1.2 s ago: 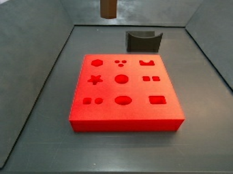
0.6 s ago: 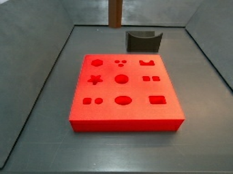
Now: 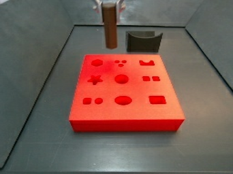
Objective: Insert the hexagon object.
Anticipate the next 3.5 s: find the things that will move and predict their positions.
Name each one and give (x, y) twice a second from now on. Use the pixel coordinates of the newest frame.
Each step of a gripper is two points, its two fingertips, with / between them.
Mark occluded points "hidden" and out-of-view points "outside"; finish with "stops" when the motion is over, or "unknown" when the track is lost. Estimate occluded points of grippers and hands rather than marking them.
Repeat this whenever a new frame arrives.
brown hexagonal peg: (110, 26) (97, 41) (93, 45) (93, 46) (93, 49) (92, 54) (90, 58) (88, 63)
red block with shaped holes: (125, 89) (125, 89) (125, 89) (125, 89) (124, 89) (122, 89) (120, 90) (119, 91)
gripper: (117, 22)/(102, 22) (100, 37)/(86, 37) (98, 42)/(84, 42) (100, 42)/(86, 43) (100, 44)/(86, 45) (98, 49)/(85, 49) (96, 54)/(83, 54) (94, 62)/(80, 61)

